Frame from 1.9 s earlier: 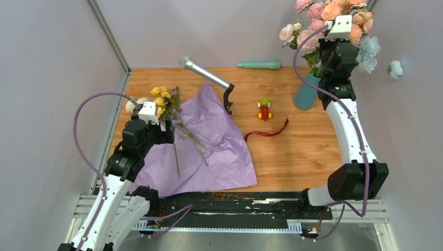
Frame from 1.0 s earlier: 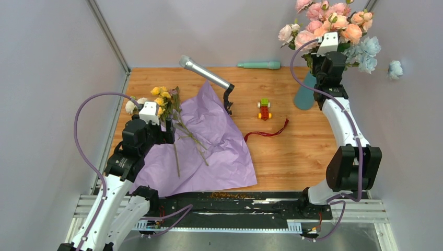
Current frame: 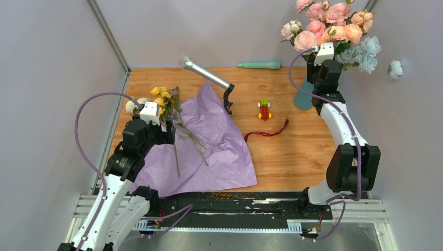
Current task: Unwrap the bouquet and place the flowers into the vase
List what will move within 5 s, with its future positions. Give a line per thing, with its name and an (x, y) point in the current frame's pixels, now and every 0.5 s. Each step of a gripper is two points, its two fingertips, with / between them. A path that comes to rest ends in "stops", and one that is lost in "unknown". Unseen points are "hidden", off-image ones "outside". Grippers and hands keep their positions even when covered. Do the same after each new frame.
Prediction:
yellow rose spray: (165, 116) (165, 116) (165, 116) (165, 116) (165, 116) (164, 116) (159, 112) (155, 99) (164, 83) (180, 65) (208, 66)
robot's left gripper: (154, 126)/(175, 128) (155, 126)/(175, 129) (165, 140)/(183, 138) (173, 153)/(181, 150) (174, 149)/(178, 148) (175, 147)/(175, 147) (169, 141)/(169, 141) (163, 132)/(163, 132) (174, 119)/(174, 119) (175, 112)/(175, 113) (189, 119)/(189, 119)
robot's right gripper: (314, 69)/(324, 68) (313, 75)/(331, 76) (301, 94)/(318, 96) (288, 113)/(302, 115) (286, 113)/(299, 116) (285, 114)/(298, 116) (284, 114)/(297, 116) (282, 115)/(294, 117) (261, 118)/(270, 115) (234, 123)/(240, 116) (212, 107)/(216, 98)

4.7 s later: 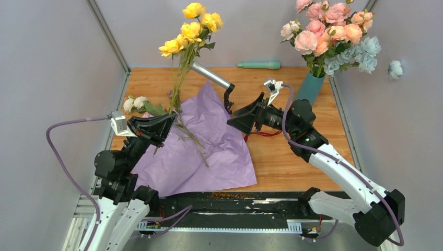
yellow rose spray: (186, 59) (212, 68) (219, 74) (218, 71) (224, 67) (274, 55) (354, 46) (378, 49) (382, 43) (383, 37) (380, 36)
robot's left gripper: (176, 112)/(176, 112) (197, 123)/(197, 124) (198, 125)/(198, 126) (203, 127)/(203, 127) (203, 127)/(209, 134) (190, 115)/(206, 122) (158, 110)/(179, 114) (154, 113)/(176, 116) stops
robot's right gripper: (227, 121)/(233, 113) (203, 102)/(207, 94) (201, 100)/(203, 96) (201, 95)/(201, 95) (204, 96)/(204, 95) (247, 83)/(248, 82) (324, 67)/(325, 67) (352, 57)/(353, 57) (354, 48)/(355, 48) (352, 41)/(353, 41) (350, 43)/(351, 43)

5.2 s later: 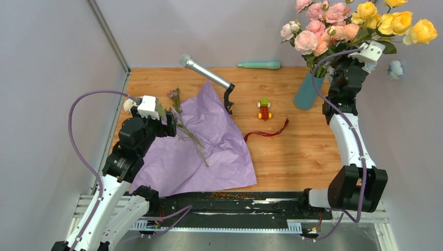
yellow rose spray: (379, 36) (368, 40) (362, 46) (358, 49) (355, 51) (358, 59) stops
robot's left gripper: (155, 114)/(176, 117) (155, 114)/(177, 117) (156, 114)/(177, 118) (156, 114)/(177, 118) (156, 114)/(178, 118) (156, 114)/(178, 118) (158, 114)/(179, 118) (171, 127)/(189, 128) (180, 131)/(191, 127) (183, 131)/(190, 127) (184, 130)/(188, 128)
robot's right gripper: (348, 45)/(349, 46) (339, 53)/(340, 53) (335, 59)/(336, 60) (331, 65)/(332, 65) (329, 68)/(330, 68) (323, 77)/(328, 78) (317, 86)/(328, 90) (305, 100)/(317, 104) (292, 116)/(303, 120) (290, 120)/(299, 123) (290, 120)/(298, 124)

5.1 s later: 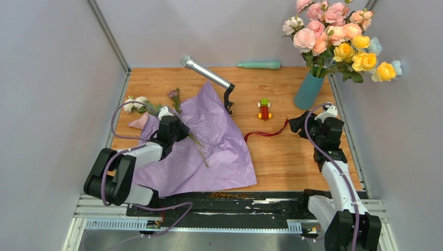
mauve rose stem: (184, 123) (184, 122) (187, 121) (186, 117) (173, 102) (200, 102) (230, 104) (243, 105) (247, 106) (248, 104) (276, 82)
robot's left gripper: (184, 130)/(188, 128) (186, 129)/(189, 127) (189, 128)/(191, 127) (190, 125)/(190, 125) (177, 114)/(177, 114) (196, 115)/(196, 115) (227, 130)/(227, 130) (232, 133)/(232, 133) (235, 135)/(235, 135) (235, 133)/(239, 139) (196, 115)/(212, 122)
robot's right gripper: (290, 120)/(299, 123) (290, 120)/(299, 123) (290, 120)/(298, 123) (289, 121)/(298, 124) (289, 119)/(298, 122) (269, 118)/(277, 115) (240, 134)/(242, 123) (229, 134)/(229, 126) (228, 127)/(228, 125) (230, 126)/(230, 126) (265, 100)/(266, 99)

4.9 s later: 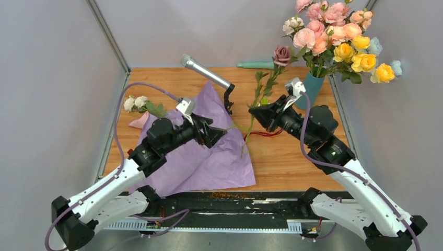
mauve rose stem: (265, 90) (311, 58) (333, 50) (347, 45) (347, 44) (347, 43) (339, 45) (332, 49) (328, 53) (326, 55) (322, 60)
robot's left gripper: (213, 120)/(226, 129) (163, 114)/(182, 116) (152, 118)/(173, 119) stops
robot's right gripper: (250, 109)/(251, 108) (302, 77)/(303, 77) (328, 54)/(329, 54) (339, 45)/(340, 45) (337, 43)/(338, 43) (335, 46)/(336, 46) (330, 50)/(331, 50) (325, 54)/(326, 54) (321, 60)/(322, 60) (319, 64)/(320, 64) (317, 69)/(318, 69)

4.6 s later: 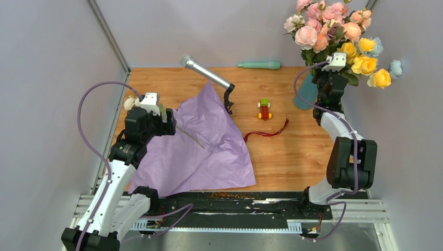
mauve rose stem: (325, 55) (321, 61) stops
white rose stem: (154, 114) (154, 114) (154, 114) (154, 114) (154, 114) (154, 114) (154, 114) (154, 114) (154, 114) (156, 113) (163, 105)
robot's left gripper: (155, 120)/(175, 121) (155, 120)/(175, 121) (155, 120)/(176, 121) (155, 120)/(176, 121) (165, 130)/(183, 129) (175, 136)/(186, 130) (178, 132)/(185, 127) (179, 132)/(186, 127) (181, 130)/(185, 126) (182, 128)/(185, 125) (184, 126)/(184, 126)
robot's right gripper: (319, 64)/(320, 64) (317, 69)/(318, 69) (312, 73)/(319, 74) (308, 81)/(320, 81) (301, 97)/(313, 98) (293, 111)/(304, 113) (289, 116)/(299, 118) stops

